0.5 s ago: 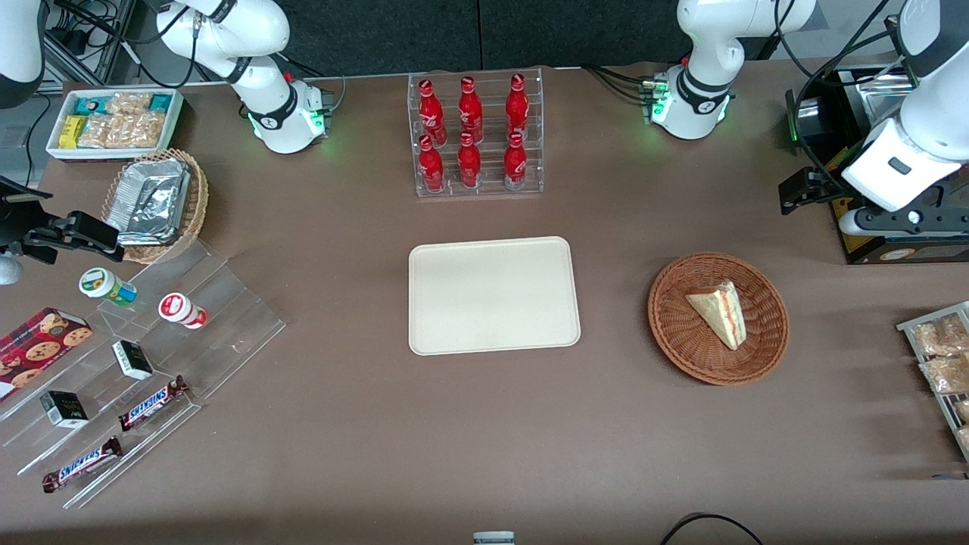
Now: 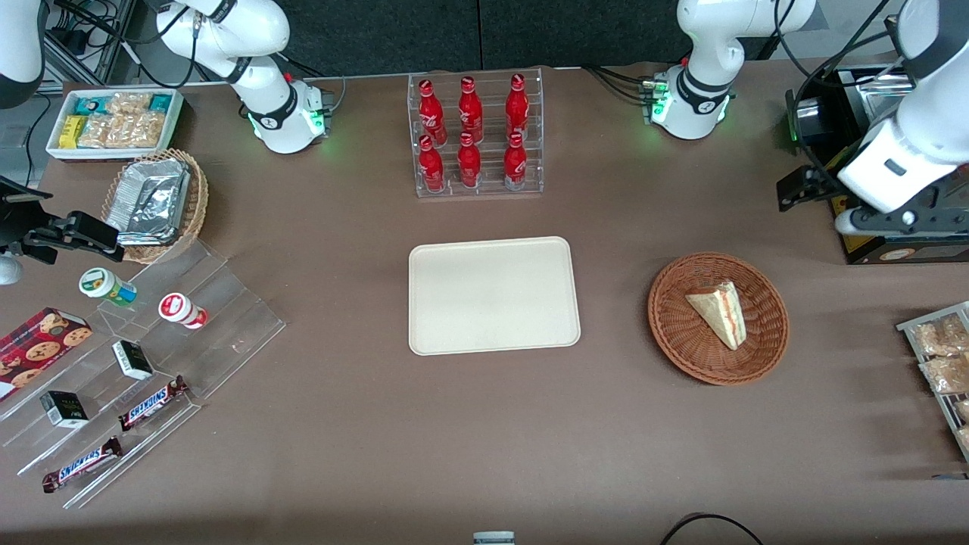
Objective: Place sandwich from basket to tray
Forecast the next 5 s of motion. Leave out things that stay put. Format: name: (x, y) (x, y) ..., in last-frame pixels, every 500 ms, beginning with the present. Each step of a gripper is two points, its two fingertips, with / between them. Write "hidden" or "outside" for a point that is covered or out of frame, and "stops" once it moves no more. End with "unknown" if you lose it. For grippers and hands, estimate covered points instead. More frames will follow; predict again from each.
triangular sandwich: (721, 313) (721, 313) (721, 313) (721, 313) (721, 313) (721, 315) (684, 312) (638, 309) (592, 306) (551, 303) (511, 300)
gripper: (783, 206)/(843, 207) (747, 253)/(800, 255) (723, 279)/(769, 275) (715, 300)/(755, 288) (708, 307)/(745, 293) (710, 309)/(730, 301) (722, 305)/(732, 301) (704, 287)/(712, 285) (593, 284)/(600, 283) (522, 287)/(529, 287) (498, 282)/(505, 283)

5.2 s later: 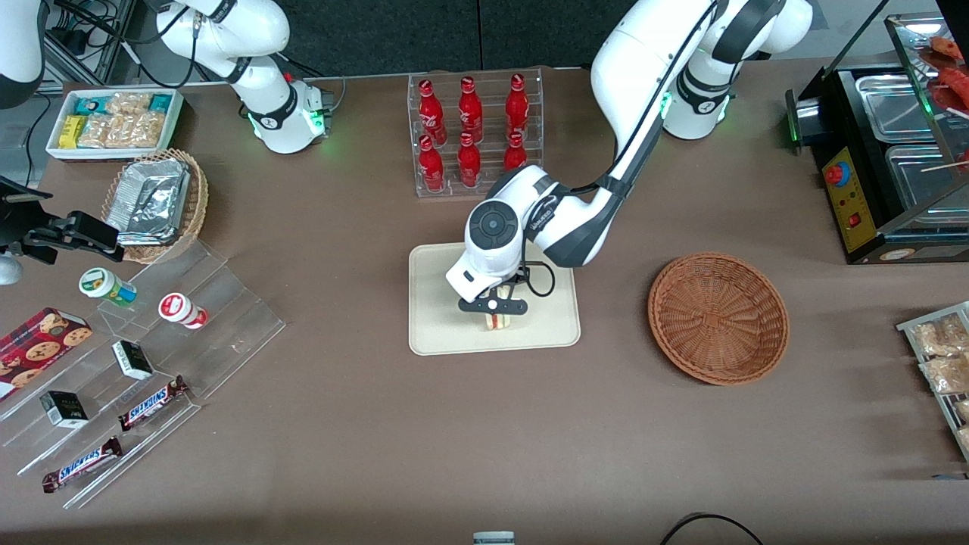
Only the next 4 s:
gripper: (493, 284)/(500, 284) (485, 285)/(491, 285) (488, 284)/(496, 285) (475, 283)/(509, 286) (468, 281)/(509, 285) (509, 290)/(554, 297) (592, 307)/(642, 312) (685, 294)/(737, 300) (743, 248)/(800, 252)

